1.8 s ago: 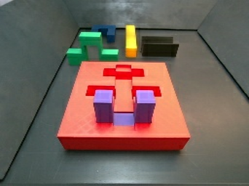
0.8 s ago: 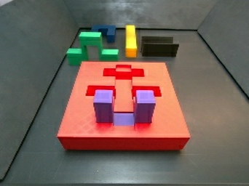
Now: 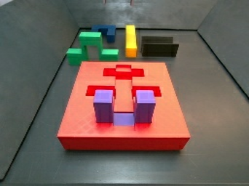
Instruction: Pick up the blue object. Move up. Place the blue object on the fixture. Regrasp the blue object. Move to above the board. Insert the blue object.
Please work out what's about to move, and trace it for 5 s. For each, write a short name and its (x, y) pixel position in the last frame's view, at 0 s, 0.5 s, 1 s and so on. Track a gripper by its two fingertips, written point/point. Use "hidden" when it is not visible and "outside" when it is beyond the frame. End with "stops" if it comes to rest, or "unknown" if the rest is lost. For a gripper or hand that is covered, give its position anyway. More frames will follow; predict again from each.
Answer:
gripper: (131, 2)/(105, 1) (137, 6)/(112, 5) (134, 16)/(112, 15) (122, 21)/(100, 20) (122, 23)/(101, 22) (122, 28)/(102, 27) (123, 32)/(103, 31) (122, 35)/(103, 34) (117, 35)/(108, 34) stops

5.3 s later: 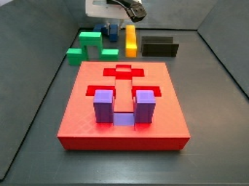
blue U-shaped block: (106, 33) (111, 22) (115, 11) (124, 3) (133, 1) (140, 2) (147, 5) (152, 13) (157, 21) (160, 27) (160, 33)
gripper: (118, 34)/(109, 34) (118, 22)/(108, 21) (125, 12)/(115, 12) (139, 2)/(129, 2) outside outside outside (172, 4)/(159, 4) (175, 14)/(163, 13) (177, 25)/(165, 24) (180, 34)/(169, 33)

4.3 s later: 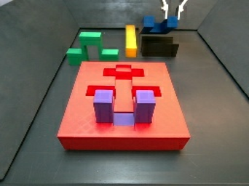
blue U-shaped block: (160, 25) (160, 31) (161, 36) (161, 39) stops
gripper: (177, 19)/(165, 18) (178, 32)/(166, 31) (187, 34)/(162, 33) (193, 20)/(166, 19) (198, 19)/(171, 20) (204, 21)/(176, 22) (204, 21)/(178, 24) (200, 18)/(175, 23) (192, 23)/(167, 31) (190, 25)/(163, 30) (190, 26)/(163, 29)

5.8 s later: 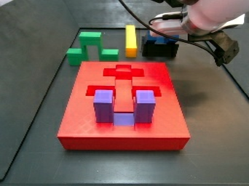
blue U-shaped block: (161, 39) (161, 39) (162, 39) (165, 38) (166, 38) (166, 34) (171, 18) hidden hidden hidden hidden
gripper: (191, 34)/(165, 36) (188, 38)/(163, 39) (187, 38)/(163, 38) (180, 38)/(169, 38) (182, 38)/(170, 38) (180, 38)/(169, 39) (189, 10)/(177, 10) outside outside outside outside

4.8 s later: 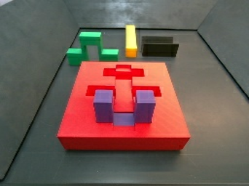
blue U-shaped block: hidden hidden (126, 0) (137, 6) (145, 35) (133, 48) (130, 52) (127, 54) (123, 57) (122, 60) (123, 63)
gripper: outside outside outside outside (170, 25)/(152, 26) (153, 44)/(137, 44) (154, 45)/(138, 46) (146, 45)/(130, 46) (149, 47)/(133, 48) (144, 51)/(129, 52) (146, 54)/(130, 55)

